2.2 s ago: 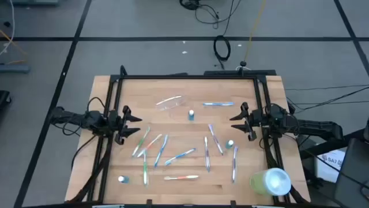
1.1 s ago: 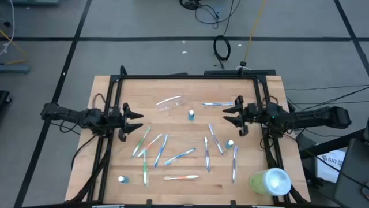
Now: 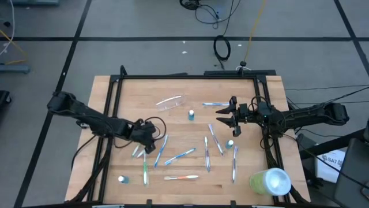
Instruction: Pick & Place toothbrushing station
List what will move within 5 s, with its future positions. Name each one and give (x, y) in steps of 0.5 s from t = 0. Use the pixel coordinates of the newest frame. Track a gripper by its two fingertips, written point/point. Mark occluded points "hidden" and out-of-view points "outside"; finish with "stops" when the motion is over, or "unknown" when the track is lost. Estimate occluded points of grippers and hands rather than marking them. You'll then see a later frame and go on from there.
pink and white toothbrush: (149, 146) (149, 145) (150, 145) (153, 126) (155, 108) (158, 89) (159, 90) (159, 91) stops
robot's left gripper: (153, 133)/(156, 140) (154, 136)/(157, 142) (156, 136)/(157, 138) (164, 127)/(164, 128) (164, 94)/(164, 95) (161, 83)/(161, 83) (160, 82)/(161, 82) (160, 84)/(161, 84) (161, 87)/(162, 87) (162, 91)/(165, 93) (157, 92)/(164, 95)
robot's right gripper: (216, 118)/(216, 112) (216, 118)/(215, 112) (216, 118)/(215, 112) (216, 118)/(215, 112) (216, 118)/(215, 112) (216, 118)/(215, 112) (216, 118)/(215, 113) (215, 113)/(215, 108) (216, 107)/(217, 103) stops

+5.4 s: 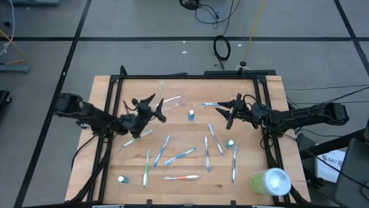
teal toothpaste tube with white cap: (191, 115) (191, 115) (191, 115) (191, 115) (191, 115) (191, 115) (191, 115) (190, 118) (190, 124) (190, 127) (190, 128)
robot's left gripper: (156, 95)/(164, 100) (167, 117)/(169, 125) (167, 123)/(168, 131) (165, 119)/(166, 127) (164, 117)/(166, 124) (164, 117)/(165, 125) (164, 117)/(165, 125) (164, 117)/(165, 125) (167, 119)/(168, 128) (182, 122)/(181, 131) (191, 122)/(192, 132)
robot's right gripper: (215, 108)/(217, 104) (215, 108)/(217, 104) (211, 113)/(213, 107) (195, 117)/(197, 110) (190, 114)/(193, 106) (187, 114)/(190, 107) (187, 115)/(190, 108) (188, 113)/(189, 110) (188, 123)/(188, 120) (189, 128)/(189, 124) (190, 128)/(189, 124)

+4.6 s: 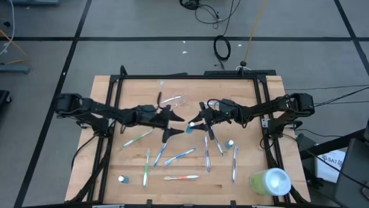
teal toothpaste tube with white cap: (190, 128) (190, 128) (191, 127) (191, 127) (190, 127) (187, 122) (179, 104) (168, 91) (168, 94) (168, 96) (167, 98)
robot's left gripper: (185, 121)/(185, 131) (191, 122)/(192, 131) (192, 124)/(192, 130) (191, 124)/(192, 128) (191, 125)/(191, 128) (188, 121)/(189, 124) (178, 98)/(180, 100) (167, 89)/(170, 91) (167, 91)/(169, 92) (166, 93)/(170, 95) (166, 92)/(170, 95)
robot's right gripper: (189, 128)/(189, 124) (189, 127)/(188, 123) (189, 126)/(189, 122) (189, 126)/(188, 122) (189, 127)/(188, 121) (198, 124)/(197, 118) (206, 119)/(206, 113) stops

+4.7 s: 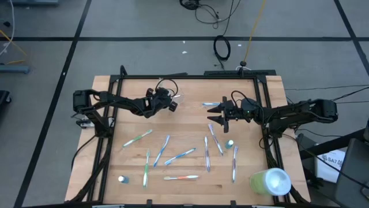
green and white toothbrush: (137, 139) (137, 139) (137, 139) (137, 139) (137, 139) (137, 139) (137, 139) (145, 133) (160, 122) (172, 119) (179, 119)
robot's left gripper: (166, 92)/(170, 95) (167, 92)/(171, 95) (168, 91)/(172, 94) (167, 91)/(171, 95) (153, 115)/(155, 119) (147, 127)/(149, 132) (146, 131)/(148, 136) (151, 134)/(151, 134) (168, 122)/(168, 122) (181, 114)/(181, 115) (183, 116)/(184, 117)
robot's right gripper: (207, 117)/(207, 111) (207, 117)/(207, 111) (207, 117)/(207, 111) (207, 117)/(207, 111) (207, 117)/(207, 111) (207, 117)/(207, 111) (207, 117)/(207, 111) (207, 117)/(207, 111) (206, 118)/(205, 112) (190, 126)/(189, 119) (181, 125)/(180, 115)

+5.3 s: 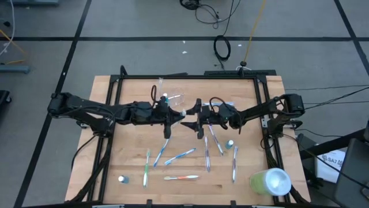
green and white toothbrush: (180, 119) (180, 119) (181, 118) (182, 116) (184, 104) (186, 92) (185, 84) (179, 86) stops
robot's left gripper: (185, 114)/(185, 116) (185, 114)/(185, 116) (183, 116)/(184, 117) (182, 113)/(183, 117) (166, 106)/(169, 114) (150, 94)/(154, 102) (149, 92)/(153, 100) (149, 92)/(153, 100) (149, 92)/(153, 100) (149, 93)/(153, 101) (150, 100)/(153, 108)
robot's right gripper: (181, 122)/(180, 113) (181, 118)/(181, 116) (180, 117)/(180, 117) (181, 115)/(181, 114) (182, 106)/(182, 106) (189, 84)/(189, 83) (185, 82)/(186, 81) (177, 82)/(177, 81) (179, 85)/(179, 85) (179, 88)/(181, 85) (184, 90)/(187, 85)

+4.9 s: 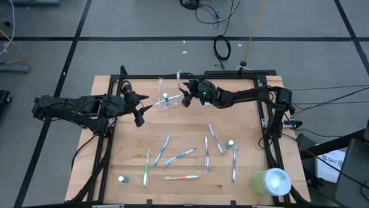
green and white toothbrush: (146, 169) (146, 169) (146, 169) (146, 169) (147, 169) (147, 170) (140, 165) (153, 146) (154, 125) (152, 103) (149, 94)
robot's left gripper: (149, 97)/(153, 105) (149, 112)/(151, 120) (147, 134)/(150, 140) (144, 145)/(149, 151) (142, 149)/(147, 154) (145, 151)/(150, 154) (150, 150)/(150, 150) (160, 135)/(161, 136) (155, 94)/(157, 95) (154, 78)/(156, 79) (153, 81)/(154, 81)
robot's right gripper: (180, 89)/(184, 84) (194, 104)/(197, 99) (206, 108)/(208, 102) (207, 111)/(208, 105) (207, 108)/(208, 102) (209, 98)/(211, 93) stops

